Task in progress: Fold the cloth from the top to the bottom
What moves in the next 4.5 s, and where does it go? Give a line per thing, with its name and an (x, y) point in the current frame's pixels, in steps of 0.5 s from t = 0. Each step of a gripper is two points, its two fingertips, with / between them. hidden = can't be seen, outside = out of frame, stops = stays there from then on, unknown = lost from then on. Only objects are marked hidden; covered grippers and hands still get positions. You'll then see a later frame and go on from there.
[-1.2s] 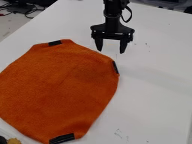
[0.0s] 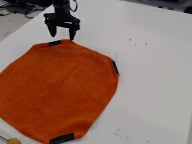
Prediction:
orange cloth: (56, 91) (56, 91) (56, 91) (57, 91) (58, 89) (61, 88) (61, 93) (62, 96) stops
robot gripper: (53, 37)/(71, 40) (48, 42)/(66, 45) (47, 44)/(62, 47) (51, 43)/(63, 46) (56, 39)/(65, 42) (62, 37)/(70, 39) (66, 60)/(75, 60) (68, 77)/(80, 77) (66, 73)/(86, 75) (66, 61)/(90, 65)

